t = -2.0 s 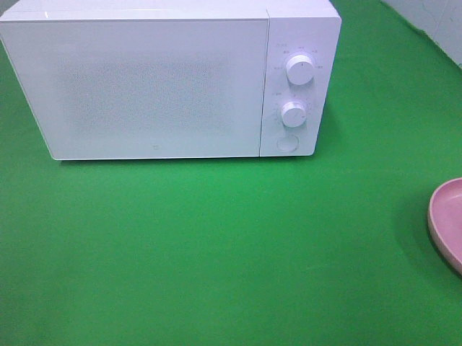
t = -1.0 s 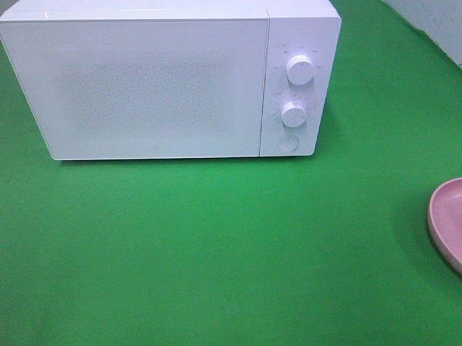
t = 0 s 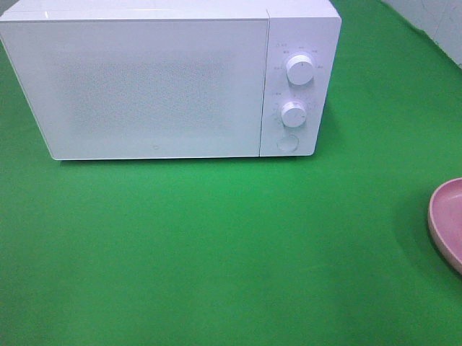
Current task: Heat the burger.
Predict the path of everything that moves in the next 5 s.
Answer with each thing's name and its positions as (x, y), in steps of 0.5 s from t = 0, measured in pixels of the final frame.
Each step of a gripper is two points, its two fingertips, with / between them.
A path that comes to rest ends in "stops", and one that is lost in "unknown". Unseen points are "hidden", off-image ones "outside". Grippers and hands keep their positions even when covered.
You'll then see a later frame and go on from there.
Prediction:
black robot gripper: outside outside (435, 76)/(441, 74) (394, 111)/(401, 109) (348, 142)/(356, 140) (327, 140)/(335, 138) (335, 147)/(342, 144) (345, 158)/(351, 153) (344, 166)/(348, 161) (322, 184)/(325, 179) (308, 171)/(310, 167)

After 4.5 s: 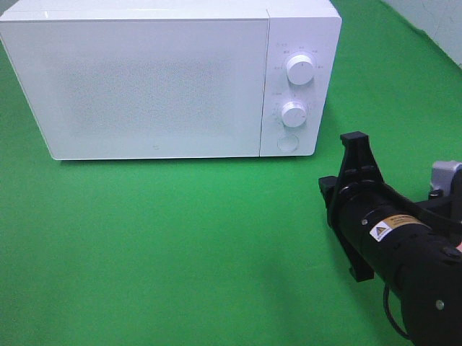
white microwave door: (144, 89) (144, 89) (144, 89) (144, 89) (144, 89) (144, 91) (142, 97) (140, 104) (124, 124) (83, 154) (69, 161)
black robot gripper: (322, 184)/(325, 179) (308, 171)/(310, 167) (294, 159)/(295, 155) (284, 152)/(286, 148) (287, 145)/(289, 141) (287, 145)/(288, 140) (285, 144)/(286, 140) (283, 143)/(284, 139) (282, 143)/(283, 138) (282, 143)/(284, 138) (288, 150)/(289, 145)

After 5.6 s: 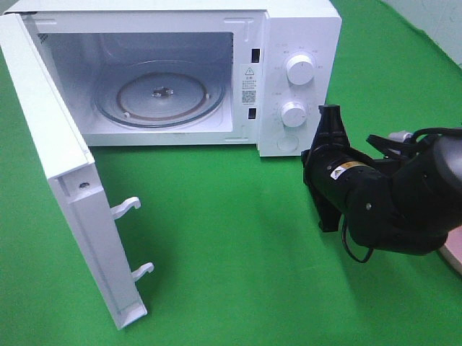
black robot gripper: (304, 156)/(306, 152) (305, 177)/(308, 172) (306, 198)/(311, 193) (316, 226)/(325, 221) (355, 246)/(369, 241) (393, 241)/(412, 233) (400, 243)/(424, 230) (407, 245)/(435, 227) (413, 248)/(441, 228) (427, 246)/(445, 230) (437, 246)/(449, 233)

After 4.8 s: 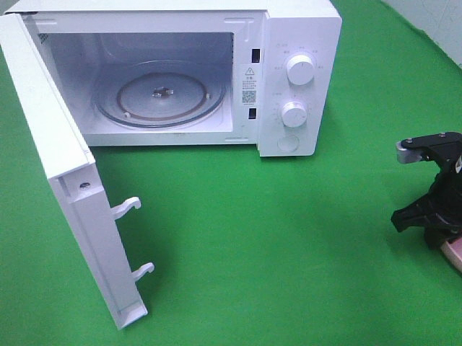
pink plate: (451, 225) hidden hidden hidden hidden hidden (461, 213) (456, 215) (437, 218) (412, 213) (375, 207)
burger: hidden hidden hidden hidden hidden hidden hidden (461, 196) (443, 195) (417, 187) (371, 177)
black robot gripper: (435, 245)/(448, 232) (441, 246)/(451, 235) (448, 248)/(455, 237) (454, 249)/(458, 239) (457, 248)/(460, 239) (455, 252)/(458, 244) (451, 257)/(455, 248) (443, 265)/(446, 254) (432, 272)/(434, 262) (416, 271)/(417, 260) (391, 267)/(391, 255)

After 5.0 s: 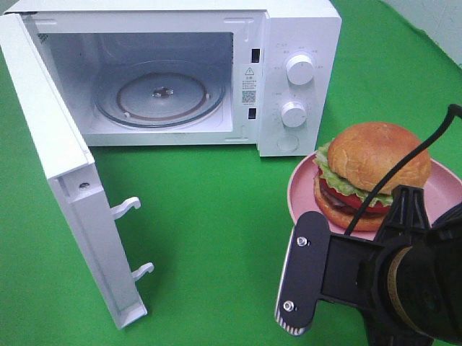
pink plate: (375, 207) (347, 206) (308, 210) (290, 203) (272, 203) (265, 204) (255, 185) (236, 170) (215, 158) (194, 144) (175, 135)
burger: (371, 177) (328, 177) (286, 180) (269, 174) (248, 176) (242, 178) (234, 160) (215, 146) (195, 134) (175, 122) (159, 113)
black robot gripper: (391, 267)/(391, 255) (368, 265)/(368, 253) (340, 265)/(339, 254) (329, 253)/(328, 243) (322, 248)/(321, 238) (322, 244)/(322, 234) (316, 222)/(315, 212) (292, 204)/(291, 195) (265, 189)/(264, 179) (238, 172)/(237, 163) (212, 160)/(211, 151)

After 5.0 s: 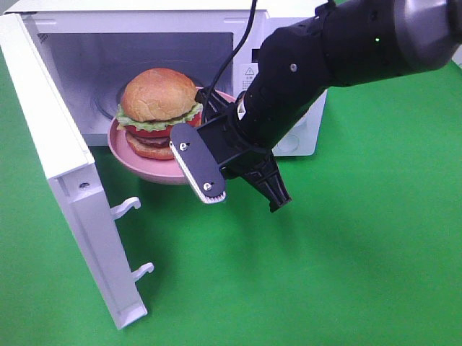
pink plate: (175, 135) (162, 121) (154, 101) (156, 100) (163, 89) (169, 80) (163, 86) (159, 89) stops
burger: (159, 113) (147, 101) (142, 81) (144, 80) (150, 71) (155, 64) (150, 68) stops
black robot gripper: (212, 160)/(211, 151) (194, 145)/(193, 137) (180, 125)/(180, 118) (176, 124)/(176, 116) (178, 113)/(177, 105) (181, 104)/(181, 96) (175, 111)/(174, 103) (170, 117)/(168, 99) (174, 126)/(172, 84) (186, 138)/(182, 75) (204, 160)/(202, 78)

